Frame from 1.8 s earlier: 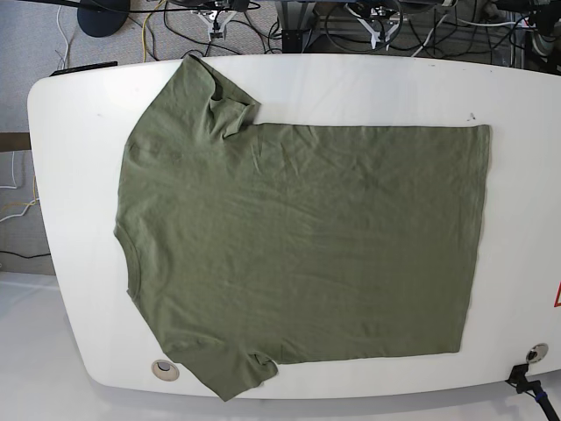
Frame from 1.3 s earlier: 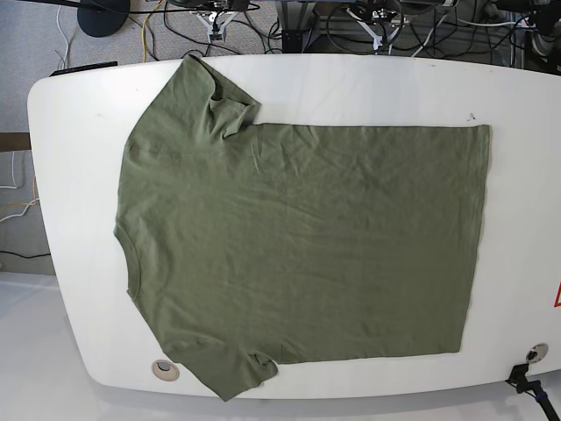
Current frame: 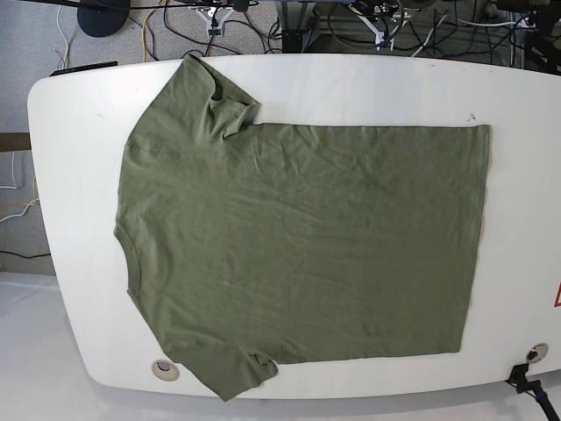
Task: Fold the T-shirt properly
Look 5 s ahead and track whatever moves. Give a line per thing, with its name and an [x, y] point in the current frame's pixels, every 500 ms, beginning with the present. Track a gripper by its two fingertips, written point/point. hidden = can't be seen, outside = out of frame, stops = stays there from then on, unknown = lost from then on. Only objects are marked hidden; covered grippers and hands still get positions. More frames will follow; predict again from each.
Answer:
robot's left gripper: [377, 23]/[377, 23] [392, 4]/[371, 3] outside [429, 6]/outside [471, 88]/[446, 89] [517, 117]/[496, 121] [524, 119]/[503, 123] [524, 119]/[503, 123] [513, 126]/[495, 131] [483, 149]/[466, 154] [482, 152]/[482, 152]
robot's right gripper: [226, 6]/[225, 6] outside outside outside [220, 75]/[201, 74] [165, 111]/[156, 103] [178, 87]/[170, 78] [195, 94]/[191, 90] [195, 96]/[195, 96] stops

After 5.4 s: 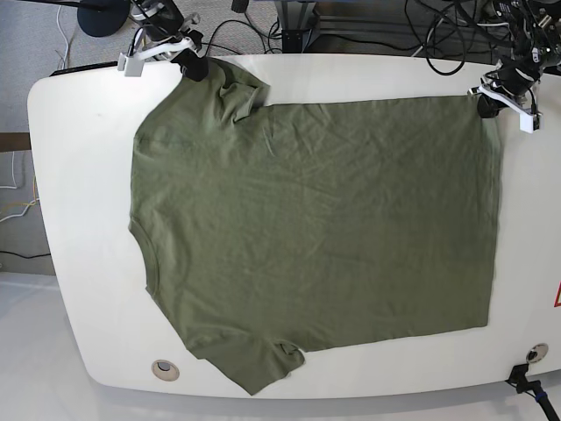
olive green T-shirt: [305, 218] [309, 199] [315, 216] [319, 231] [323, 242] [322, 248] stops
robot's left gripper: [488, 122]/[488, 122] [482, 93]/[482, 93] [506, 149]/[506, 149] [513, 189]/[513, 189] [519, 204]/[519, 204] [517, 228]/[517, 228] [541, 232]/[511, 244] [544, 224]/[504, 219] [527, 200]/[487, 191] [527, 197]/[487, 187] [528, 182]/[492, 180]
robot's right gripper: [200, 82]/[199, 82] [203, 83]/[202, 83] [208, 181]/[208, 181] [218, 225]/[218, 225] [210, 255]/[209, 254] [201, 271]/[201, 271] [200, 284]/[182, 265] [181, 213]/[149, 214] [176, 195]/[144, 199] [168, 194]/[165, 194] [168, 192]/[165, 192]

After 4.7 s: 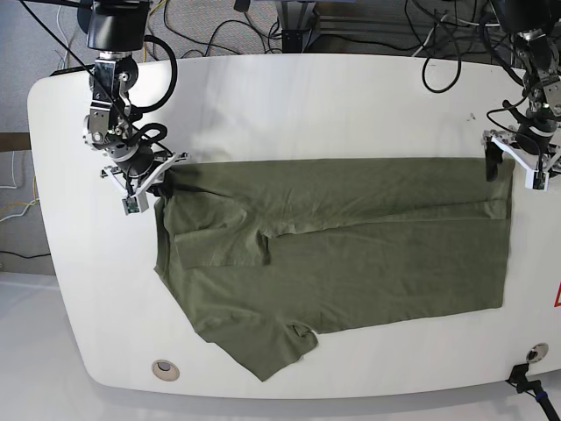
olive green T-shirt: [320, 248] [319, 251] [304, 229] [296, 199] [299, 170] [298, 165] [297, 164] [297, 164] [297, 164] [301, 164] [305, 163]
robot's left gripper: [532, 190]/[493, 184] [515, 185]/[501, 184] [508, 173]/[503, 173] [472, 117]/[467, 115] [483, 90]/[477, 88] [507, 100]/[472, 83] [531, 181]/[493, 168] [519, 237]/[487, 234] [486, 247]/[456, 245] [473, 242]/[472, 241] [476, 238]/[475, 238]
robot's right gripper: [168, 193]/[165, 193] [169, 192]/[166, 192] [171, 170]/[168, 171] [134, 122]/[131, 123] [138, 97]/[135, 97] [148, 94]/[119, 97] [139, 172]/[110, 175] [158, 211]/[130, 212] [155, 254]/[129, 251] [185, 295]/[161, 289] [210, 281]/[187, 276]

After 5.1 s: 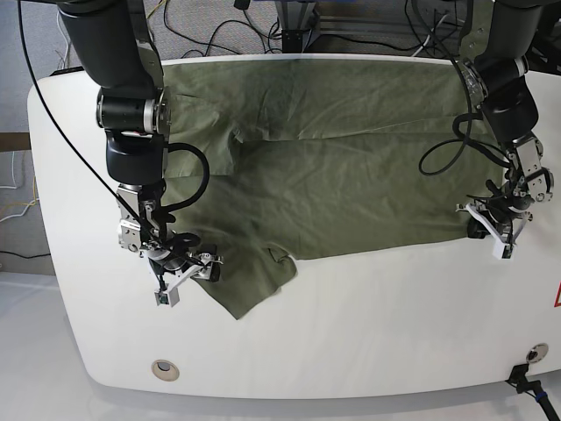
olive green T-shirt: [306, 163] [306, 163] [306, 163] [309, 164] [311, 160] [310, 147] [308, 133] [308, 124] [309, 123] [309, 123] [298, 145]
robot's left gripper: [476, 238]/[475, 238] [476, 237]/[474, 237] [476, 236]/[474, 236] [476, 236]/[475, 236] [491, 241]/[490, 241] [492, 217]/[491, 217] [510, 187]/[509, 187] [517, 144]/[490, 134] [538, 173]/[493, 158] [495, 135]/[494, 135] [475, 166]/[475, 166]
robot's right gripper: [213, 282]/[189, 278] [186, 284]/[162, 282] [216, 279]/[191, 277] [209, 277]/[208, 277] [206, 275]/[205, 275] [206, 215]/[205, 216] [184, 183]/[183, 183] [196, 159]/[172, 166] [207, 198]/[176, 207] [210, 154]/[210, 154] [187, 164]/[186, 164]

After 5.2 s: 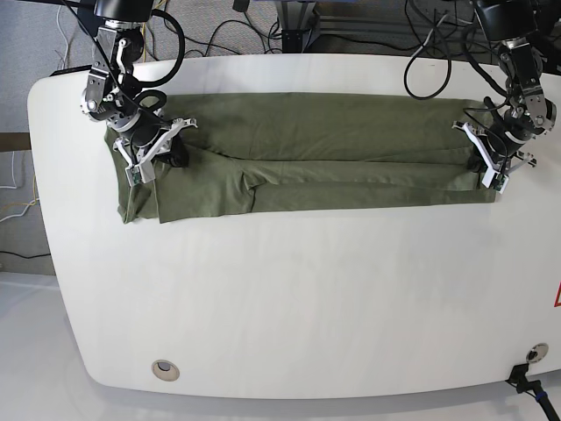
olive green T-shirt: [294, 154] [292, 155] [291, 155] [286, 155] [264, 154] [253, 155] stops
robot's left gripper: [474, 173]/[474, 173] [543, 178]/[510, 173] [499, 167]/[468, 162] [477, 167]/[476, 167] [405, 154]/[404, 153] [316, 176]/[315, 174] [306, 178]/[304, 176] [315, 157]/[314, 156] [322, 196]/[293, 166] [370, 169]/[358, 157] [343, 147]/[342, 146]
robot's right gripper: [180, 167]/[180, 167] [180, 167]/[179, 167] [181, 167]/[180, 167] [181, 167]/[181, 167] [181, 167]/[181, 167] [186, 168]/[185, 168] [190, 165]/[190, 165] stops

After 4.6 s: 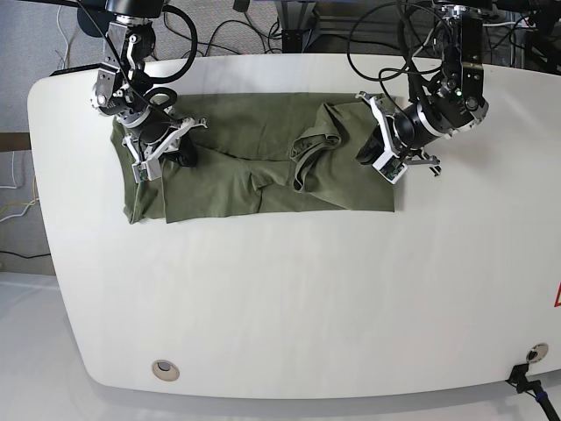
olive green T-shirt: [253, 155] [254, 155] [258, 154] [259, 153] [259, 152] [259, 152] [259, 151] [262, 152] [269, 154] [295, 156] [322, 153]
robot's left gripper: [362, 163]/[362, 162] [324, 141]/[324, 141] [300, 161]/[300, 161] [388, 169]/[387, 169] [381, 163]/[381, 163] stops
robot's right gripper: [191, 165]/[191, 165] [191, 165]/[191, 165] [197, 165]/[197, 165] [197, 165]/[197, 165] [176, 209]/[149, 213] [129, 162]/[105, 157] [148, 164]/[125, 159] [165, 171]/[145, 166] [169, 170]/[167, 170] [230, 182]/[228, 183] [327, 177]/[325, 178]

